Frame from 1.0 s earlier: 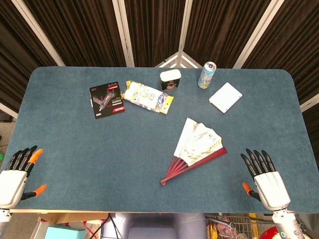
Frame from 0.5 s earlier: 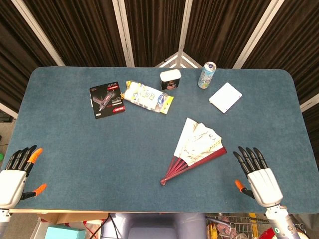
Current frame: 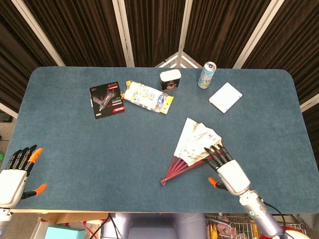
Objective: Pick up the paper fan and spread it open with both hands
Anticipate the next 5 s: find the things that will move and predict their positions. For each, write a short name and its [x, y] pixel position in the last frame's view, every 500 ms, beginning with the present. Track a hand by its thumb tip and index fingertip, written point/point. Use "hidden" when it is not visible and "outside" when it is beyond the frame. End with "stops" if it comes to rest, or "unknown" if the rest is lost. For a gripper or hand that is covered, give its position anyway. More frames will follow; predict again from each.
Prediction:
paper folding fan with red ribs: [195, 148] [195, 148] [196, 149] [197, 151] [196, 152] [190, 144] [178, 131] [168, 120] [163, 115] [158, 116] [152, 118]
left robot hand: [46, 185]/[42, 149] [47, 184]/[43, 149] [48, 184]/[45, 148] [48, 183]/[45, 148] [49, 183]/[45, 147] [49, 183]/[45, 147] [54, 179]/[49, 143] [72, 162]/[70, 128] [100, 140]/[100, 110] [119, 129]/[119, 106] [130, 128]/[128, 110]
right robot hand: [209, 178]/[203, 159] [191, 182]/[183, 166] [187, 178]/[183, 164] [186, 177]/[182, 166] [184, 175]/[181, 166] [177, 157]/[176, 149] [170, 129]/[172, 122] [165, 115]/[167, 108] [158, 111]/[160, 105] [152, 110]/[154, 104] [146, 110]/[148, 104]

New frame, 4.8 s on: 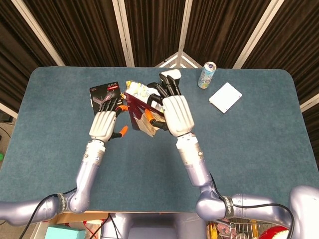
paper folding fan with red ribs: [153, 118] [151, 118] [154, 118] [160, 116] [162, 116] [170, 120] [171, 123] [170, 126] [161, 137] [148, 155] [145, 167]
left robot hand: [127, 127]/[127, 108] [134, 129]/[131, 112] [134, 128]/[131, 116] [119, 122]/[120, 117] [104, 115]/[105, 110] [98, 113]/[99, 108] [97, 112]/[98, 108] [97, 113]/[98, 109] [95, 116]/[97, 108] [93, 118]/[93, 99] [89, 128]/[86, 97]
right robot hand: [147, 110]/[149, 104] [145, 111]/[147, 104] [153, 111]/[155, 104] [171, 111]/[174, 103] [182, 112]/[184, 106] [193, 118]/[194, 113] [198, 122]/[199, 117] [199, 126]/[200, 121] [198, 135]/[194, 119] [196, 142]/[187, 109] [200, 141]/[194, 107]

